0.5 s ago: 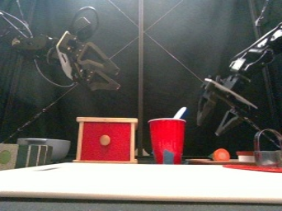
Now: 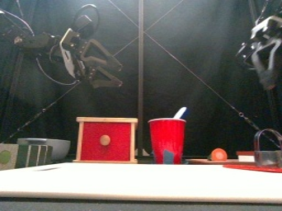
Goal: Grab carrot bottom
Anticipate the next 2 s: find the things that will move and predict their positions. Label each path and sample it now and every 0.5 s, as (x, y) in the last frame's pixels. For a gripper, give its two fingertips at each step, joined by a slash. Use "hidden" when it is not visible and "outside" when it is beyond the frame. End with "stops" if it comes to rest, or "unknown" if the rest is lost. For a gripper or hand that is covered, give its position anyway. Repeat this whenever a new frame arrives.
left gripper: (122, 83)/(122, 67) (123, 86)/(124, 70) (125, 90)/(126, 74) stops

